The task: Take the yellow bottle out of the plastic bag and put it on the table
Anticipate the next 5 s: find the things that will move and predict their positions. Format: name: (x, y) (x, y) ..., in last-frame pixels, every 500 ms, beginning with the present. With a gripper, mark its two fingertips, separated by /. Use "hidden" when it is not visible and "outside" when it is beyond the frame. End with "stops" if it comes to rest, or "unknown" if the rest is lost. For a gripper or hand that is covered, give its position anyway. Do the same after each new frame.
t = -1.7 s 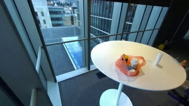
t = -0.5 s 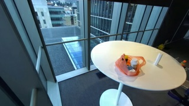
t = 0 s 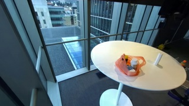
gripper: (174, 30)/(161, 29) (160, 36)/(147, 37) (154, 39)/(142, 39) (154, 40)/(141, 40) (150, 43)/(138, 44) (143, 50)/(132, 51) (138, 53)/(129, 55) (136, 55)/(127, 56) (132, 55)/(123, 57) (130, 56)/(121, 57) (127, 57)/(121, 58)

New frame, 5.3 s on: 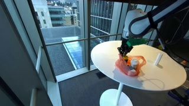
yellow bottle: (125, 60) (125, 60) (125, 60) (125, 60) (126, 60) (127, 54) (134, 48) (141, 44) (146, 47) (147, 52) (147, 54)
gripper: (125, 56)/(122, 57) (126, 56)/(122, 57) (129, 55)/(121, 57) (131, 57)/(123, 59) (129, 57)/(125, 58) (131, 51)/(127, 51) (138, 43)/(133, 43) (147, 41)/(142, 41) (151, 44)/(146, 44) (153, 50)/(147, 50) (152, 52)/(147, 51)

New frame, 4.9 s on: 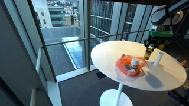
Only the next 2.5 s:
gripper: (152, 52)/(147, 51) (151, 53)/(146, 52) (152, 52)/(143, 51) (152, 48)/(141, 48) (153, 45)/(144, 46) (160, 41)/(151, 43)

